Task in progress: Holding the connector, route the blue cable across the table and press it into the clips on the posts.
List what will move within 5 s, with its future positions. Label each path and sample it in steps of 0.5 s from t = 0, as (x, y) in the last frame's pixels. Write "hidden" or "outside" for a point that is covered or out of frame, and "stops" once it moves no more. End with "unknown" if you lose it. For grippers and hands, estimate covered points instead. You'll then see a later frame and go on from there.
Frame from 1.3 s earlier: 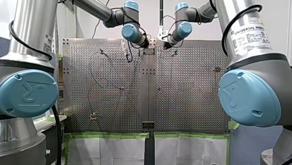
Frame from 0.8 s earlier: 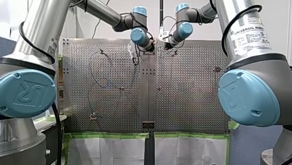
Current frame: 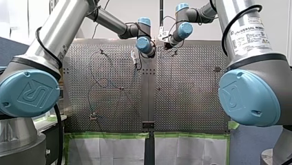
blue cable with connector: (113, 82) (113, 82) (113, 82) (113, 82) (114, 81) (115, 81) (116, 80) stops
robot's left gripper: (152, 53) (153, 45) (152, 50) (151, 58) (151, 65) (152, 76) (151, 87) (151, 84) (153, 85) (154, 86) (155, 89)
robot's right gripper: (166, 47) (166, 47) (166, 47) (164, 50) (166, 61) (167, 68) (170, 76) (171, 85) (171, 88) stops

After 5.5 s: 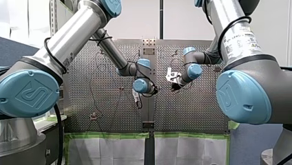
blue cable with connector: (119, 79) (120, 80) (121, 81) (122, 82) (123, 82) (123, 82) (124, 82) (126, 82) stops
robot's left gripper: (156, 89) (155, 91) (152, 89) (154, 85) (153, 87) (152, 84) (159, 83) (169, 81) (172, 88) stops
robot's right gripper: (173, 88) (174, 89) (179, 86) (181, 86) (181, 86) (181, 86) (181, 86) (185, 82) (187, 84) stops

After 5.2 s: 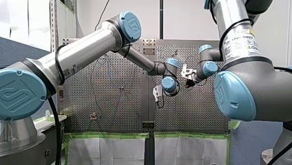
blue cable with connector: (127, 82) (128, 82) (128, 82) (129, 83) (132, 84) (134, 87) (136, 88) stops
robot's left gripper: (174, 91) (176, 87) (175, 85) (174, 82) (174, 67) (173, 63) (172, 58) (171, 56) (167, 60) (168, 64) (168, 66)
robot's right gripper: (187, 84) (187, 84) (187, 83) (188, 76) (187, 60) (187, 54) (186, 50) (185, 50) (186, 52) (189, 52) (189, 52)

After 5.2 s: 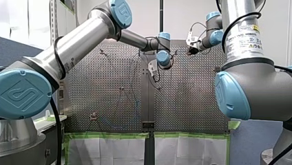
robot's left gripper: (167, 65) (171, 59) (166, 52) (160, 43) (161, 34) (156, 26) (155, 33) (154, 41) (153, 48) (151, 54) (147, 60)

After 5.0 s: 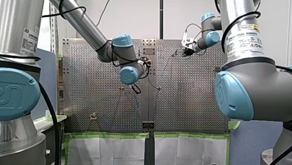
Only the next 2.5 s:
robot's left gripper: (147, 60) (142, 66) (137, 72) stops

